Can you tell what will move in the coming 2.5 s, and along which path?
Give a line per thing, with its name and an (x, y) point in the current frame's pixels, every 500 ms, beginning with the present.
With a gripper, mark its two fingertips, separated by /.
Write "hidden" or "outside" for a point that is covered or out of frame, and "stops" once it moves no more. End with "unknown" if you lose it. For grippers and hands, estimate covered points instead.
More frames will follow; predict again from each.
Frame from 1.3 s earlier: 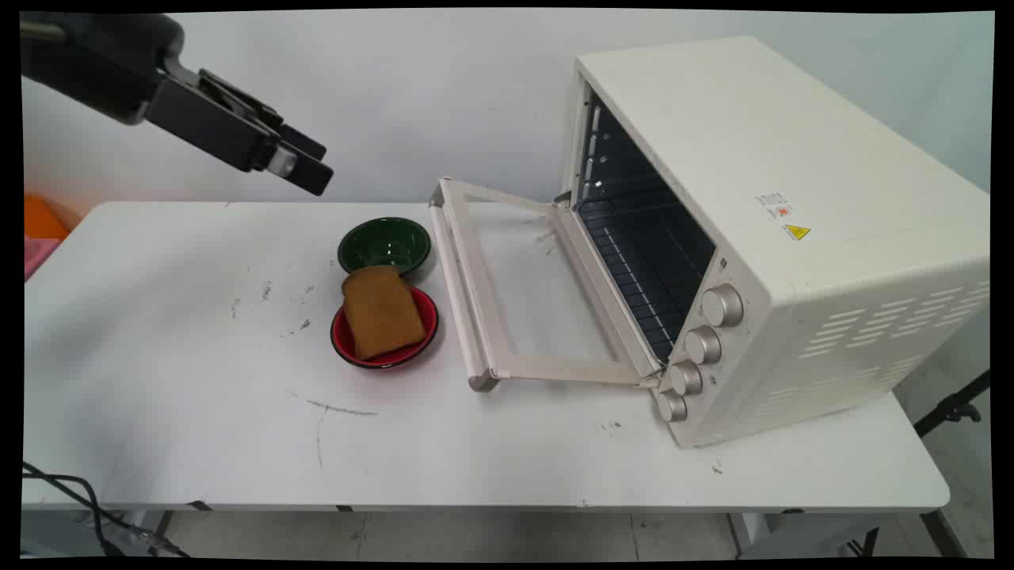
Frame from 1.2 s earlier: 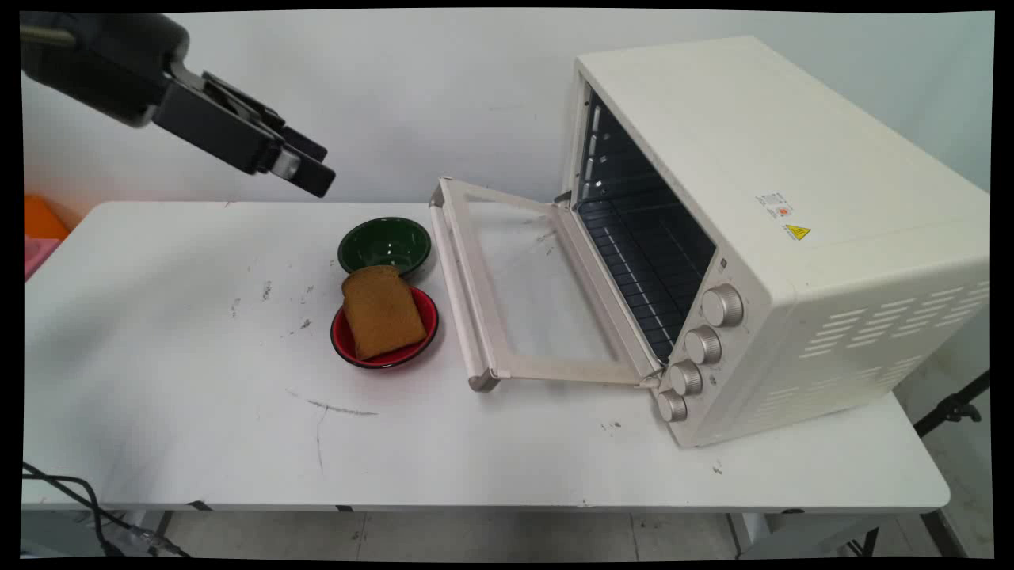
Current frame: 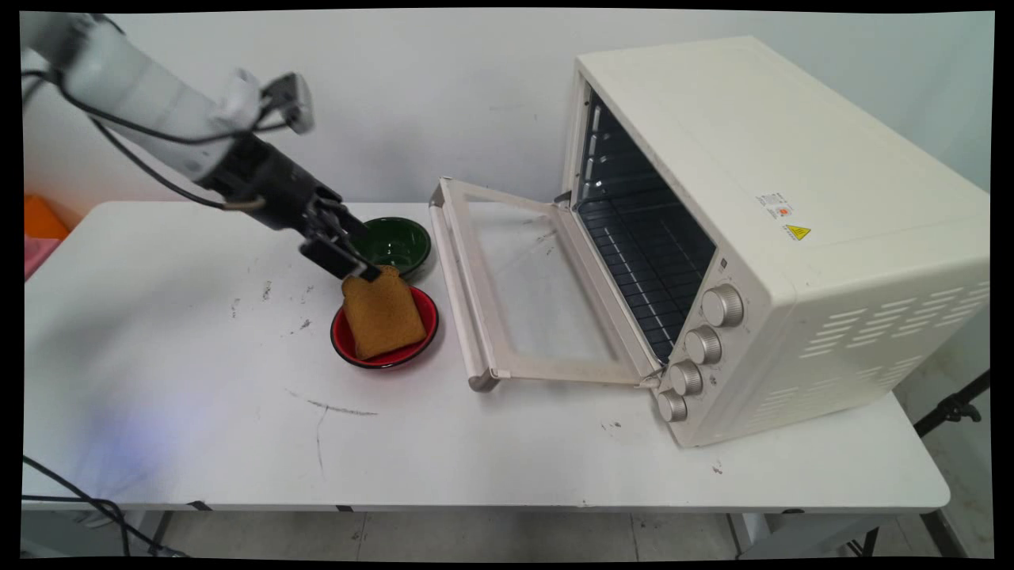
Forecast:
cream oven door with glass window: (531, 287) (531, 287) (531, 287) (531, 287) (534, 282) (541, 268)
black robot gripper: (375, 275)/(366, 236) (398, 278)/(391, 248) (417, 278)/(412, 258) (436, 277)/(433, 268) (450, 275)/(447, 268) (471, 255)/(468, 247)

